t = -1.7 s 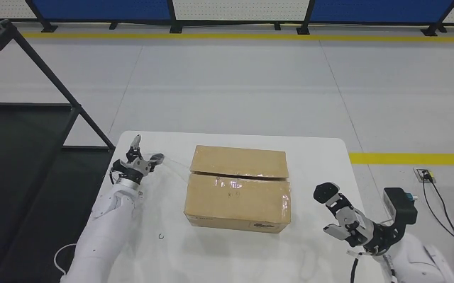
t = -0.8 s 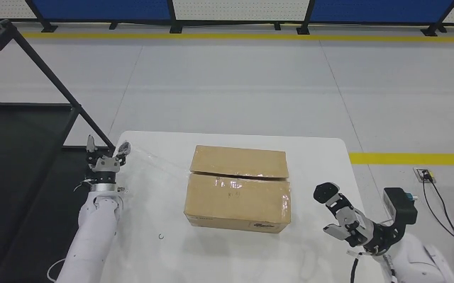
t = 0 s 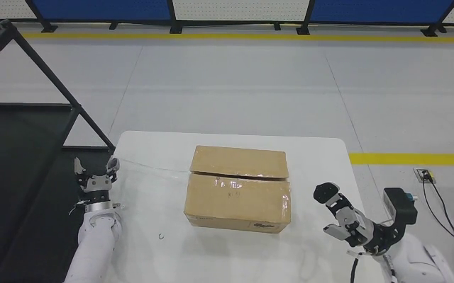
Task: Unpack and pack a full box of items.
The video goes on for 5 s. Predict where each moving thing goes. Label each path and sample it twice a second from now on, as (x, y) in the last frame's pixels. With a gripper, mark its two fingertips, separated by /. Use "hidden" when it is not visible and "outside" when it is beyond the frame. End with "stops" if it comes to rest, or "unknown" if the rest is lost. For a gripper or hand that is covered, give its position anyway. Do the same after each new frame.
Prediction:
clear tape strip: (149, 166) (144, 169) (141, 173) (145, 176) (150, 178) stops
robot's left gripper: (117, 160)/(72, 159) (108, 166)/(66, 164) (97, 175)/(56, 172) (89, 180)/(47, 180) (88, 177)/(46, 178) (105, 169)/(65, 166) (121, 175)/(89, 172) (145, 177)/(128, 181) (156, 182)/(139, 183) (167, 187)/(151, 188) (167, 187)/(151, 188)
robot's right gripper: (327, 232)/(318, 185) (327, 232)/(318, 185) (327, 232)/(318, 185) (327, 232)/(318, 185) (327, 232)/(318, 185) (327, 232)/(318, 185) (327, 232)/(318, 185) (311, 203)/(295, 185) (314, 190)/(299, 179) (299, 185)/(292, 181) (309, 196)/(287, 186)

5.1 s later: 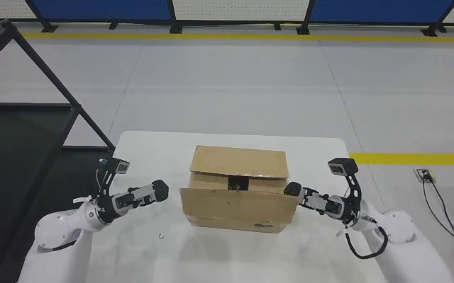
robot's left gripper: (167, 187)/(151, 188) (183, 207)/(165, 211) (193, 226)/(186, 232) (195, 226)/(189, 233) (196, 227)/(189, 233) (195, 228)/(187, 234) (193, 229)/(185, 236) (193, 229)/(185, 235) (191, 229)/(181, 235) (194, 233)/(187, 239) (195, 234)/(188, 238)
robot's right gripper: (309, 201)/(285, 189) (297, 239)/(277, 218) (295, 241)/(280, 222) (298, 231)/(281, 217) (282, 182)/(274, 194) (274, 166)/(268, 180) (275, 158)/(267, 171) (279, 136)/(266, 155) (266, 112)/(264, 133) (252, 114)/(260, 134) (246, 117)/(258, 137)

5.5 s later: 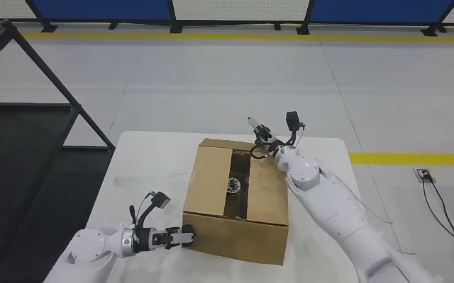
clear tape strip: (150, 178) (150, 178) (150, 178) (150, 178) (152, 180) (154, 181) (154, 181) (151, 184) (147, 187) stops
robot's left gripper: (195, 233)/(191, 237) (172, 216)/(151, 225) (169, 204)/(159, 202) (181, 203)/(173, 197) (187, 207)/(180, 203) (182, 205)/(172, 202) (146, 195)/(123, 195) (119, 203)/(86, 213) (109, 204)/(54, 221) (141, 206)/(100, 211) (152, 206)/(116, 206)
robot's right gripper: (248, 117)/(260, 138) (250, 112)/(252, 129) (246, 148)/(245, 162) (237, 163)/(242, 175) (229, 166)/(237, 179) (225, 169)/(231, 182) (214, 166)/(216, 178) (178, 167)/(188, 176) (169, 172)/(182, 179) (169, 173)/(181, 178) (173, 170)/(181, 173)

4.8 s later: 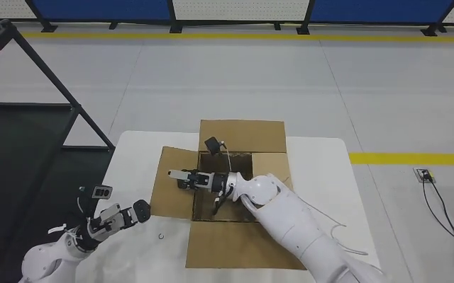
robot's left gripper: (150, 206)/(114, 207) (153, 205)/(120, 204) (156, 201)/(125, 198) (158, 200)/(131, 194) (158, 192)/(141, 182) (155, 178)/(140, 175) (191, 165)/(190, 158) (234, 165)/(238, 149) (238, 170)/(244, 153) (243, 177)/(254, 157) (247, 182)/(261, 162)
robot's right gripper: (170, 173)/(180, 178) (196, 166)/(195, 165) (232, 178)/(232, 170) (223, 195)/(233, 178) (237, 204)/(248, 184) (245, 206)/(253, 185) (280, 205)/(279, 183) (306, 212)/(300, 190) (302, 212)/(296, 191) (301, 215)/(295, 194) (298, 222)/(293, 197)

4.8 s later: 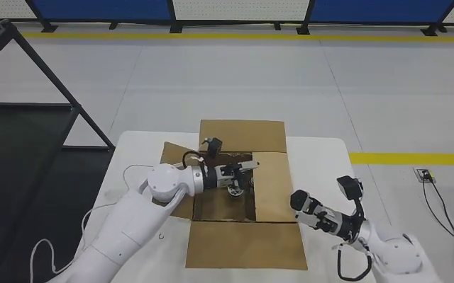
robot's left gripper: (245, 181)/(258, 162) (252, 180)/(267, 161) (259, 172)/(274, 154) (271, 169)/(287, 155) (274, 169)/(290, 154) (272, 169)/(287, 153) (260, 171)/(270, 158) (230, 179)/(229, 171) (238, 195)/(244, 190) (229, 188)/(231, 183) (208, 192)/(203, 186)
robot's right gripper: (298, 218)/(292, 195) (300, 225)/(294, 199) (298, 229)/(292, 200) (291, 271)/(283, 220) (266, 272)/(268, 222) (252, 252)/(265, 210) (276, 229)/(291, 195) (290, 208)/(303, 184) (288, 194)/(310, 175) (291, 181)/(316, 173) (293, 189)/(315, 181)

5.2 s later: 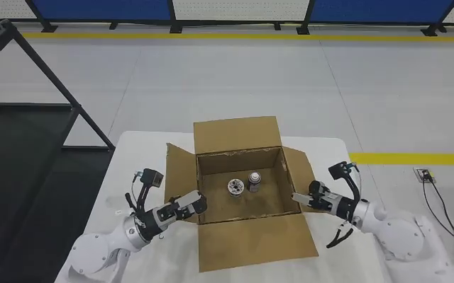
cardboard box: (245, 189) (241, 189) (238, 189) stops
small spray can: (255, 182) (251, 183) (249, 184) (248, 184) (248, 184) (248, 184) (248, 184) (248, 184) (247, 183) (244, 184) (251, 177)
robot's left gripper: (204, 198)/(197, 193) (195, 196)/(186, 189) (186, 196)/(176, 186) (179, 196)/(167, 187) (171, 200)/(154, 191) (174, 197)/(152, 192) (175, 196)/(153, 191) (173, 196)/(150, 190) (172, 195)/(148, 189) (173, 195)/(151, 188) (176, 195)/(154, 188)
robot's right gripper: (292, 197)/(312, 186) (287, 214)/(303, 197) (281, 216)/(299, 199) (283, 203)/(299, 187) (245, 208)/(266, 180) (241, 207)/(263, 180) (233, 200)/(262, 169) (233, 191)/(262, 166) (243, 181)/(251, 174) (238, 182)/(247, 173) (237, 186)/(246, 176)

